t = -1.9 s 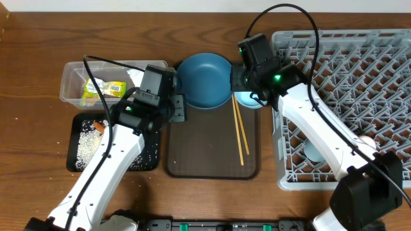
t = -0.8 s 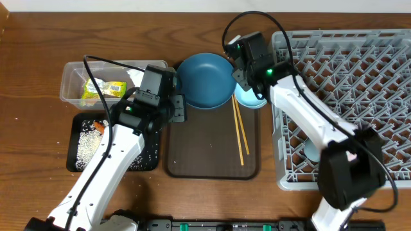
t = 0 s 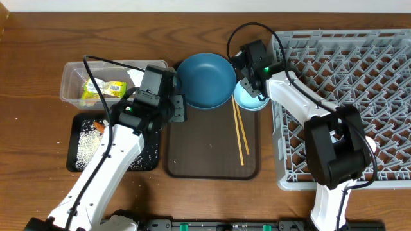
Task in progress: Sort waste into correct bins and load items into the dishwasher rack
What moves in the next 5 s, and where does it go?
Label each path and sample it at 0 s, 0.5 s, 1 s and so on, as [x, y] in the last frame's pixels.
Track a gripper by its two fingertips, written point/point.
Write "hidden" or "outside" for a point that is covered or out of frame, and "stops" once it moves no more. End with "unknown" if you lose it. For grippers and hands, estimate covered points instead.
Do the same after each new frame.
light blue bowl: [251, 94] [247, 90] [248, 86] [248, 84] [248, 84] [248, 85] [246, 84] [247, 82] [253, 77] [281, 67] [326, 68]
robot's right gripper: [253, 82]/[261, 75] [261, 79]/[261, 79] [264, 74]/[264, 74] [279, 50]/[279, 50] [257, 65]/[268, 56] [251, 78]/[261, 69] [257, 76]/[257, 76] [261, 73]/[261, 73] [263, 59]/[263, 59] [306, 50]/[306, 50] [354, 57]/[354, 57]

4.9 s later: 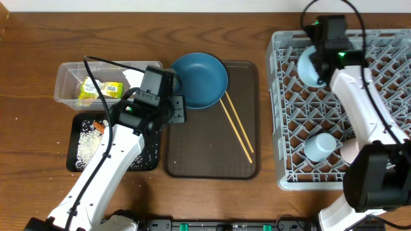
light blue bowl: [315, 67] [354, 69] [372, 56] [367, 49] [351, 48] [347, 46] [350, 48] [352, 52] [343, 53] [335, 55] [325, 66]
robot's right gripper: [340, 54]/[340, 54] [383, 55]/[383, 55] [393, 39]/[393, 39] [374, 33]/[374, 33] [354, 37]/[354, 37] [355, 30]/[355, 30] [362, 33]/[362, 33] [362, 36]/[362, 36] [350, 38]/[350, 38] [337, 48]/[337, 48] [306, 63]/[317, 46]

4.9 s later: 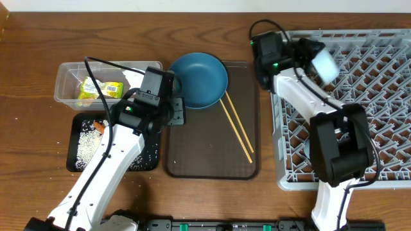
light blue bowl: [325, 65] [324, 71] [323, 75] [323, 76] [318, 75] stops
robot's right gripper: [311, 62]/[322, 46] [298, 64]/[311, 49] [347, 49]/[360, 48] [344, 71]/[344, 71] [315, 70]/[315, 70] [322, 48]/[323, 48] [249, 50]/[260, 45] [219, 65]/[234, 58] [217, 74]/[228, 69] [218, 74]/[225, 73] [221, 74]/[221, 74]

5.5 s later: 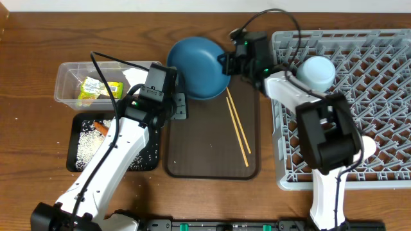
dark blue plate: [198, 68] [265, 44] [358, 67] hidden hidden hidden hidden hidden hidden [406, 89] [392, 86]
robot's right gripper: [223, 56]/[223, 56] [301, 41]/[301, 41] outside outside outside outside outside outside outside [406, 54]/outside [372, 51]/[385, 29]

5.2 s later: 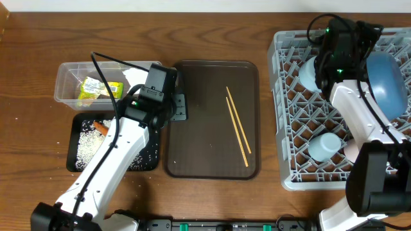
dark blue plate: [387, 85] [362, 102] stops
robot's left gripper: [167, 106]/[184, 104] [167, 106]/[184, 105] [168, 105]/[184, 103] [168, 103]/[184, 102] [156, 102]/[172, 99] [137, 103]/[153, 97] stops
robot's right gripper: [368, 51]/[382, 26] [360, 51]/[380, 23] [325, 60]/[352, 40] [253, 46]/[279, 40] [192, 90]/[211, 82] [207, 99]/[209, 98] [212, 105]/[212, 105] [225, 107]/[225, 107] [234, 106]/[240, 104] [235, 108]/[241, 106] [234, 110]/[239, 107]

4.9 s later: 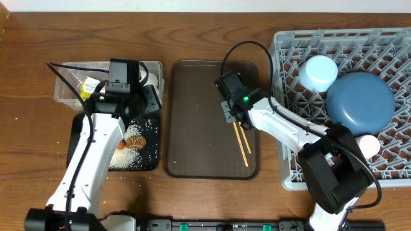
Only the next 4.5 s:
wooden chopstick: [238, 120] [238, 120] [238, 120] [238, 120] [238, 120] [238, 120] [239, 120] [240, 120] [239, 117] [238, 110]
robot's right gripper: [235, 109]/[241, 107] [233, 113]/[239, 111] [233, 115]/[240, 112] [236, 115]/[245, 111] [237, 115]/[245, 112] [237, 118]/[245, 115] [238, 120]/[244, 118] [239, 118]/[241, 117] [240, 117]/[240, 117] [236, 105]/[236, 105]

